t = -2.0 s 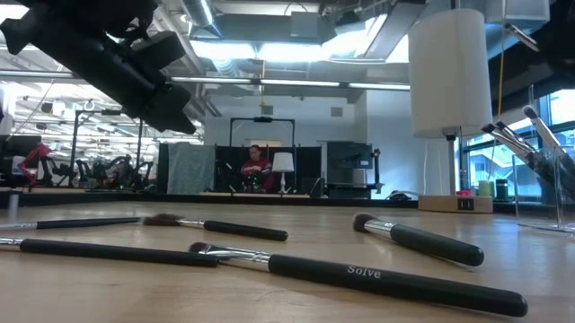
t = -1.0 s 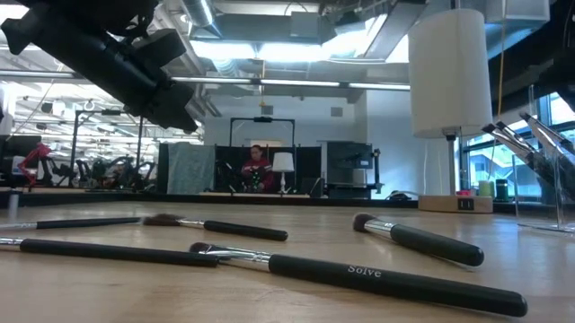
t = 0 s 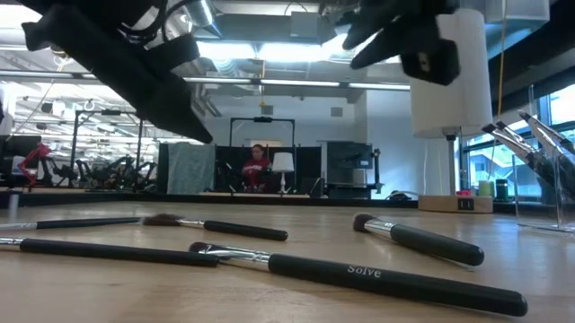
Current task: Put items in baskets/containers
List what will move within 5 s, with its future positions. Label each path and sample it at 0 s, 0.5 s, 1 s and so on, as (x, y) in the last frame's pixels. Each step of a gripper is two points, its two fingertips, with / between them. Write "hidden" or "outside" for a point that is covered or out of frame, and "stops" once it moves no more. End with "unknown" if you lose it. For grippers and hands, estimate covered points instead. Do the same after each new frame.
thick dense makeup brush: (417, 240) (417, 240) (417, 240) (417, 240) (423, 239) (407, 192) hidden (559, 44) (560, 59) (563, 83) (566, 108)
robot's left gripper: (211, 140)/(212, 141) (225, 115)/(225, 115) (229, 107)/(229, 107) (227, 111)/(227, 111) (223, 116)/(223, 117) stops
robot's right gripper: (343, 55)/(350, 70) (359, 147)/(371, 155) (369, 190)/(381, 192) (361, 194)/(376, 196) (370, 227)/(394, 225) (382, 227)/(387, 226) (366, 41)/(371, 45) outside (549, 92)/(550, 92) (565, 39)/(564, 44) (564, 118)/(564, 117)

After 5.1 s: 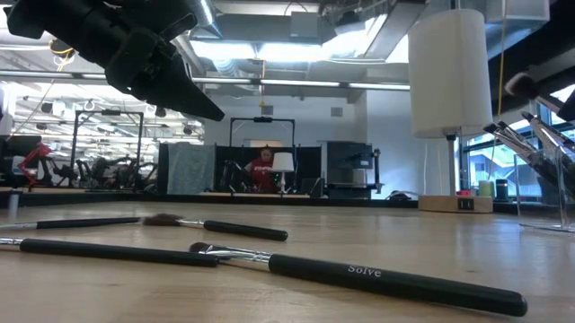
thick dense makeup brush: (566, 113) (568, 138) stops
thin eye makeup brush: (59, 224) (59, 224) (59, 224) (59, 224) (59, 224) (59, 224) (59, 224) (59, 224) (59, 224) (59, 224) (84, 221)
robot's left gripper: (223, 117)/(222, 118) (223, 117)/(223, 118) (228, 124)/(229, 125) (223, 169)/(222, 169) (212, 182)/(212, 182) (56, 182)/(53, 178) outside outside outside outside outside
robot's right gripper: (566, 117)/(565, 116) (523, 50)/(528, 58) (342, 74)/(355, 86) (267, 74)/(279, 88) (268, 93)/(278, 104) (285, 113)/(292, 121) (294, 122)/(302, 128) (288, 113)/(296, 120) (285, 107)/(293, 114) (284, 106)/(292, 113) (282, 103)/(290, 110)

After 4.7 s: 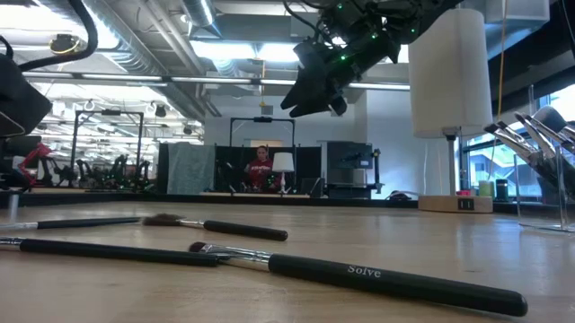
thin eye makeup brush: (59, 224) (101, 219) (142, 215) (155, 212) (158, 211) (155, 212) (152, 213) stops
round-headed makeup brush: hidden hidden (152, 74) (155, 68) (154, 67) (164, 49) (178, 40) (191, 36) (193, 79) (195, 122) (212, 215)
angled blush makeup brush: (216, 227) (216, 227) (216, 227) (216, 227) (216, 227) (216, 227) (216, 227) (216, 227) (208, 227) (200, 228) (190, 229)
robot's left gripper: outside (40, 161)/(50, 157) (151, 79)/(155, 75) (161, 65)/(165, 60) (162, 56)/(167, 51) (169, 53)/(173, 47) (186, 25)/(190, 18) (203, 25)/(206, 19) (205, 20)/(208, 14) (197, 35)/(203, 26) (186, 70)/(194, 58)
robot's right gripper: (284, 106)/(292, 113) (271, 103)/(278, 112) (237, 62)/(238, 79) (245, 35)/(243, 57) outside/(217, 16) outside/(194, 26) outside/(192, 19) outside/(190, 12) outside/(191, 6) (204, 5)/(204, 16) (216, 50)/(218, 58)

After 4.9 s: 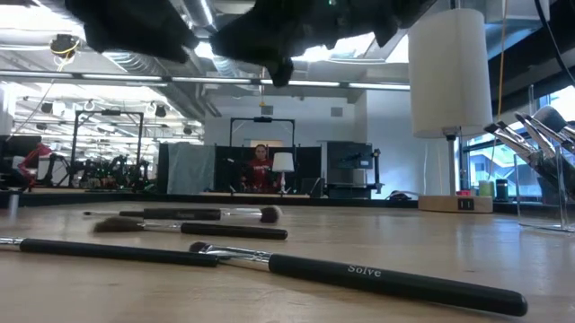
round-headed makeup brush: (212, 214) (212, 216) (212, 216) (212, 216) (212, 216) (221, 183) (226, 89) (244, 66) (251, 58) (253, 55) (258, 65)
robot's left gripper: (188, 59)/(197, 47) (184, 128)/(195, 120) (217, 188)/(228, 188) (212, 208)/(218, 206) (194, 233)/(196, 235) (213, 185)/(217, 185) (222, 93)/(227, 91) (239, 71)/(244, 67) (249, 62)/(254, 58) (253, 54)/(258, 50) (257, 62)/(261, 58)
robot's right gripper: (214, 42)/(215, 51) (237, 18)/(239, 26) (281, 8)/(284, 15) (285, 12)/(288, 19) (283, 10)/(286, 17) (293, 36)/(297, 41) (297, 47)/(297, 61) (266, 50)/(269, 77) (258, 28)/(259, 58) (254, 40)/(255, 56) (254, 49)/(254, 55)

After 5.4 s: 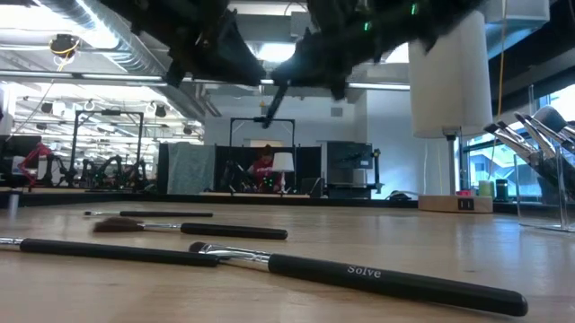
round-headed makeup brush: (282, 89) (409, 51) (515, 39) (560, 72) (563, 119) (566, 156) stops
angled blush makeup brush: (190, 229) (190, 229) (190, 229) (190, 229) (190, 229) (190, 229) (190, 229) (190, 229) (190, 229) (234, 200) (248, 217)
robot's left gripper: (258, 82)/(264, 76) (257, 109)/(265, 102) (261, 152)/(269, 151) (264, 149)/(272, 148) (265, 150)/(272, 149) (265, 152)/(272, 150) (214, 178)/(203, 175) (185, 196)/(173, 197) (171, 245)/(161, 250) (211, 203)/(208, 206) (257, 140)/(257, 141)
robot's right gripper: (272, 76)/(274, 79) (372, 63)/(373, 66) (534, 56)/(531, 59) outside (563, 103)/(555, 109) (454, 30)/(453, 45) (381, 68)/(386, 83) (374, 69)/(378, 86) (375, 69)/(379, 86) (363, 77)/(371, 96) (323, 93)/(327, 123)

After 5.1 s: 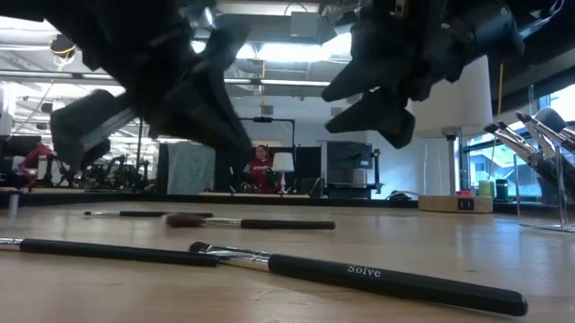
angled blush makeup brush: (250, 223) (250, 223) (261, 222) (272, 221) (312, 165) (352, 109) (472, 50) (550, 59) (552, 89) (554, 119) (555, 136)
robot's left gripper: (251, 153)/(249, 155) (247, 156)/(245, 160) (206, 71)/(207, 72) (172, 90)/(174, 91) (170, 96)/(172, 97) (164, 96)/(166, 97) (167, 101)/(169, 102) (167, 103)/(169, 104) (168, 102)/(171, 103) (168, 102)/(171, 103) (166, 147)/(168, 149)
robot's right gripper: (323, 99)/(327, 127) (277, 195)/(284, 202) (243, 219)/(252, 220) (288, 256)/(289, 256) (317, 235)/(317, 234) (342, 116)/(342, 116) (455, 45)/(454, 48) (558, 60)/(554, 64) outside/(573, 87) (569, 56)/(555, 66) (494, 12)/(490, 21)

